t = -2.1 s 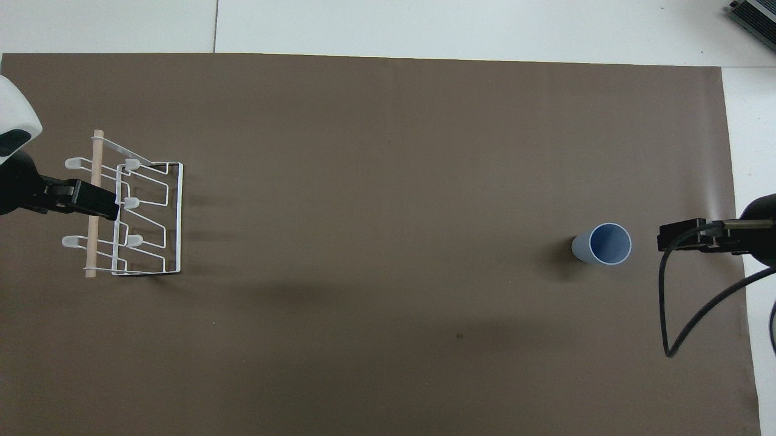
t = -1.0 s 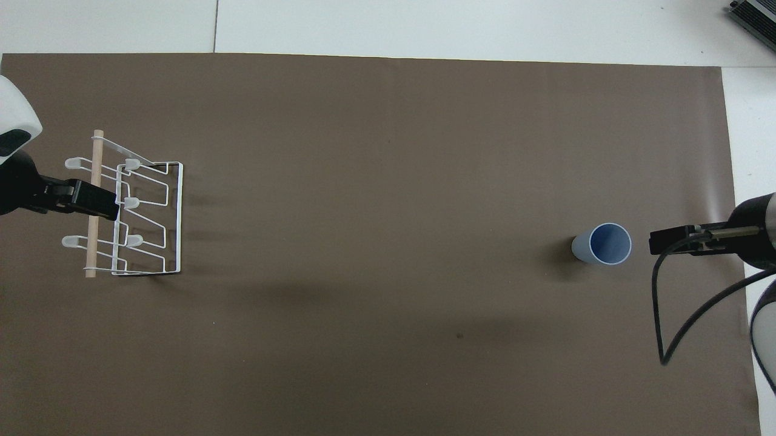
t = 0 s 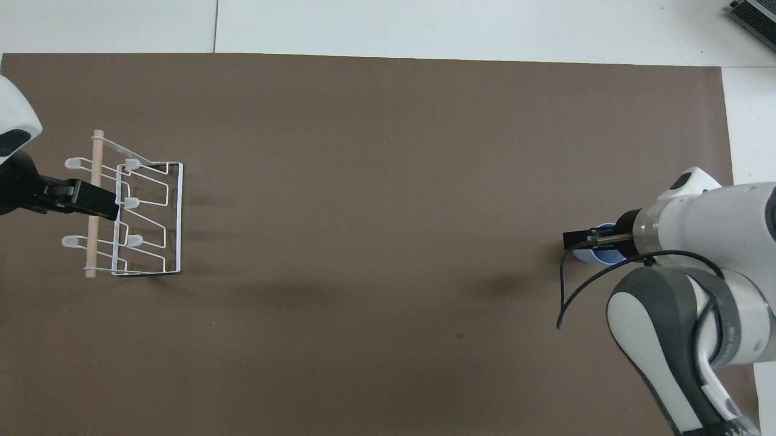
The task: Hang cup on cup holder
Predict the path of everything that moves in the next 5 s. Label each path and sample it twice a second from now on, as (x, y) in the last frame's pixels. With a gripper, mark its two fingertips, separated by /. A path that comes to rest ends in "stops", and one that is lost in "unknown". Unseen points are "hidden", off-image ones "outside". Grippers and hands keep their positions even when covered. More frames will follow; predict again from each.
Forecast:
light blue cup: (603, 245) (603, 245) (603, 245) (598, 237) (590, 234) (571, 214) (473, 207) (395, 187) (292, 182) (269, 178) (269, 178)
robot's left gripper: (108, 212)/(42, 206) (108, 212)/(42, 206) (108, 212)/(42, 206) (108, 212)/(42, 206) (108, 212)/(42, 206) (108, 212)/(42, 206) (108, 212)/(42, 206) (108, 212)/(42, 206) (108, 212)/(42, 206) (115, 216)/(49, 209) (145, 195)/(91, 229)
robot's right gripper: (615, 238)/(566, 241) (599, 232)/(555, 237) (589, 239)/(547, 243) (570, 242)/(560, 243) (571, 241)/(567, 242) (545, 220)/(540, 221) (453, 215)/(449, 215) (391, 183)/(388, 181) (298, 162)/(295, 159) (275, 165)/(272, 161) (275, 165)/(273, 161)

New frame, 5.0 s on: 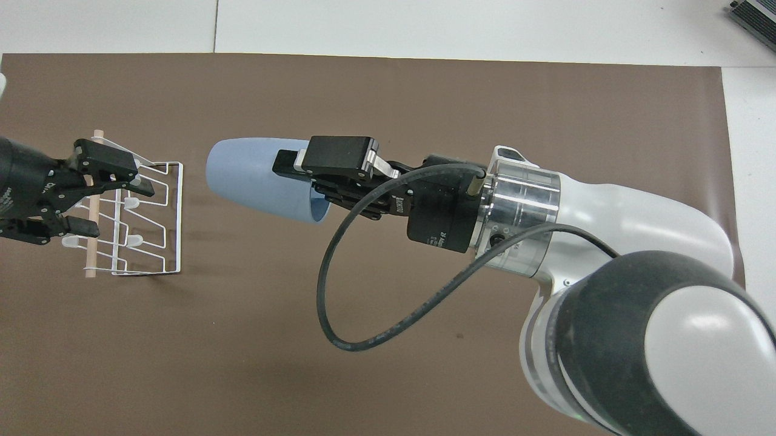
light blue cup: (269, 178) (269, 178) (270, 178) (270, 178) (264, 180) (264, 180) (264, 180) (263, 183) (265, 186) (251, 187) (213, 178)
robot's left gripper: (145, 191)/(93, 229) (127, 121)/(118, 196) (140, 103)/(143, 186) (195, 119)/(194, 208) (228, 123)/(227, 215) (237, 125)/(240, 212) (248, 134)/(249, 219) (253, 142)/(251, 208) (256, 145)/(252, 211) (240, 146)/(235, 210) (203, 138)/(194, 197)
robot's right gripper: (275, 165)/(273, 161) (276, 165)/(273, 161) (277, 164)/(274, 160) (277, 164)/(274, 161) (270, 167)/(267, 163) (270, 167)/(267, 163) (270, 167)/(267, 163) (269, 171)/(266, 168) (283, 166)/(272, 149) (295, 184)/(267, 141) (331, 169)/(279, 163)

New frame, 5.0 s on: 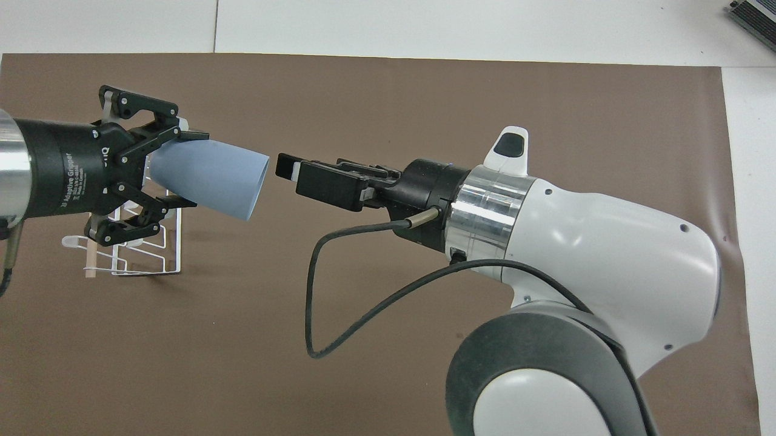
light blue cup: (210, 177) (164, 179) (112, 162) (89, 147) (93, 140) (108, 143) (119, 152) (135, 162) (151, 171) stops
robot's left gripper: (199, 137)/(190, 196) (156, 143)/(130, 190) (111, 131)/(73, 165) (78, 116)/(38, 144) (95, 116)/(56, 139) (106, 118)/(68, 140) (117, 128)/(79, 149) (125, 140)/(89, 160) (128, 137)/(83, 163) (114, 126)/(61, 153) (128, 162)/(67, 173)
robot's right gripper: (334, 168)/(281, 164) (393, 144)/(337, 172) (453, 154)/(405, 203) (572, 175)/(518, 214) (679, 178)/(616, 198) (712, 195)/(643, 203) (701, 221)/(632, 225) (710, 224)/(642, 226) (715, 224)/(646, 226) stops

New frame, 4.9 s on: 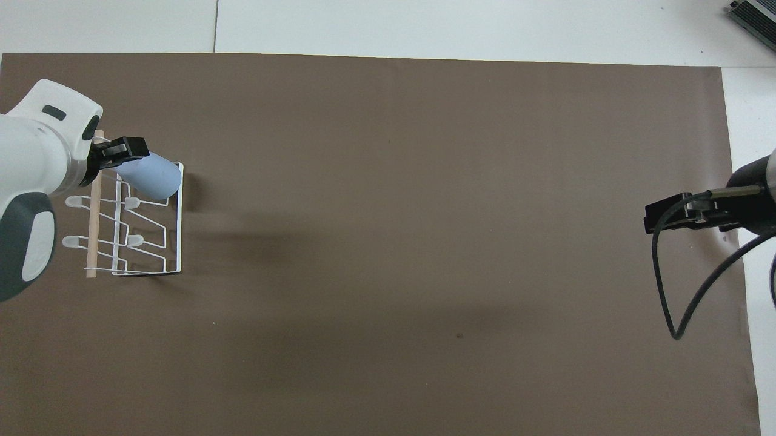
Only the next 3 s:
robot's left gripper: (132, 152)/(73, 168) (109, 200)/(41, 195) (146, 216)/(83, 213) (133, 205)/(68, 204) (128, 211)/(62, 210) (130, 216)/(64, 214) (122, 211)/(55, 207)

